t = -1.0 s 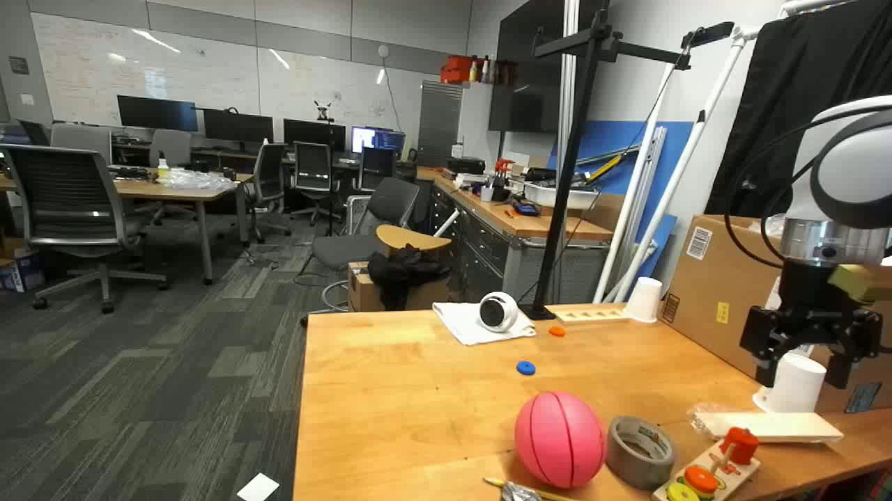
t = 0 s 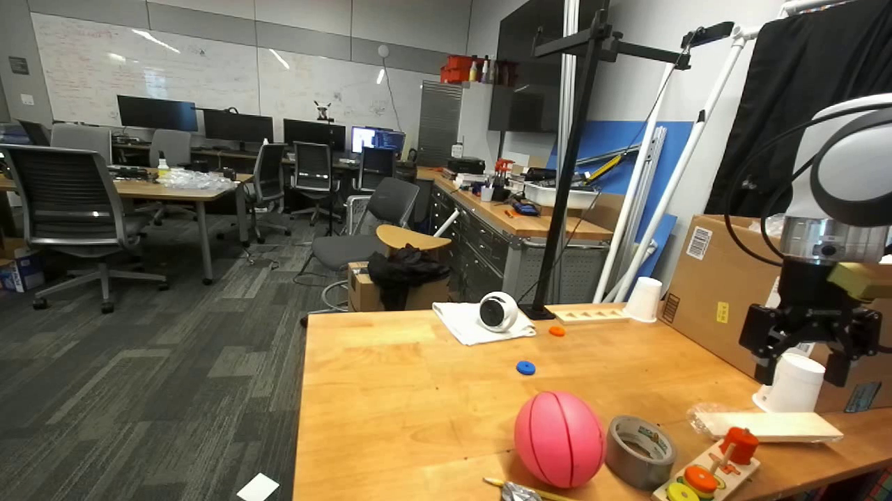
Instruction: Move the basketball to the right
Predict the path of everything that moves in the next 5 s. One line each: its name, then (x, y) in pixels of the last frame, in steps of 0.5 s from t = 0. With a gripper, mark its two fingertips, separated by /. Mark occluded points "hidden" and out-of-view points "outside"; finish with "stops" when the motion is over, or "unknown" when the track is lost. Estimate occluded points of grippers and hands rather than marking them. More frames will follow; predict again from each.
pink basketball: (560, 438) (560, 438) (560, 438) (560, 438) (560, 438) (560, 438) (560, 438) (569, 431) (595, 384) (618, 352) (639, 329)
gripper: (832, 382)/(767, 382) (832, 382)/(767, 382) (828, 386)/(764, 388) (776, 399)/(717, 410) (679, 449)/(624, 481) (588, 493)/outside outside (555, 446)/(547, 491) (634, 327)/(624, 359) (666, 319)/(650, 352) (667, 319)/(650, 352)

